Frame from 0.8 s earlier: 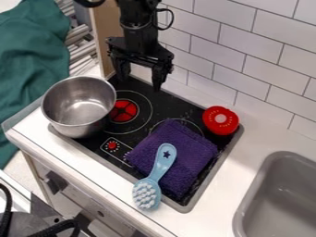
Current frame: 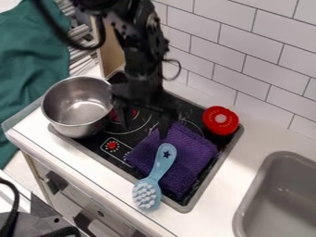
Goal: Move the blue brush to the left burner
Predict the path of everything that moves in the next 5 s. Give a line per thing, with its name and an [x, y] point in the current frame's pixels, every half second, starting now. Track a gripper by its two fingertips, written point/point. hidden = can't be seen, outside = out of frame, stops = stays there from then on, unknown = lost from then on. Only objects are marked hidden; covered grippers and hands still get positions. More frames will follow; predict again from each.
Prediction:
light blue brush: [154, 179] [154, 179] [154, 179] [154, 179] [153, 179] [157, 162] [164, 134] [168, 103] [152, 92] [143, 96] [141, 98]
black robot gripper: [125, 128]/[162, 139] [132, 151]/[172, 163] [138, 155]/[177, 166] [142, 157]/[180, 168] [147, 157]/[177, 166] [156, 141]/[179, 148] [165, 114]/[188, 122] [170, 89]/[190, 96] [153, 79]/[171, 86] [145, 84]/[167, 92] [143, 86]/[170, 94]

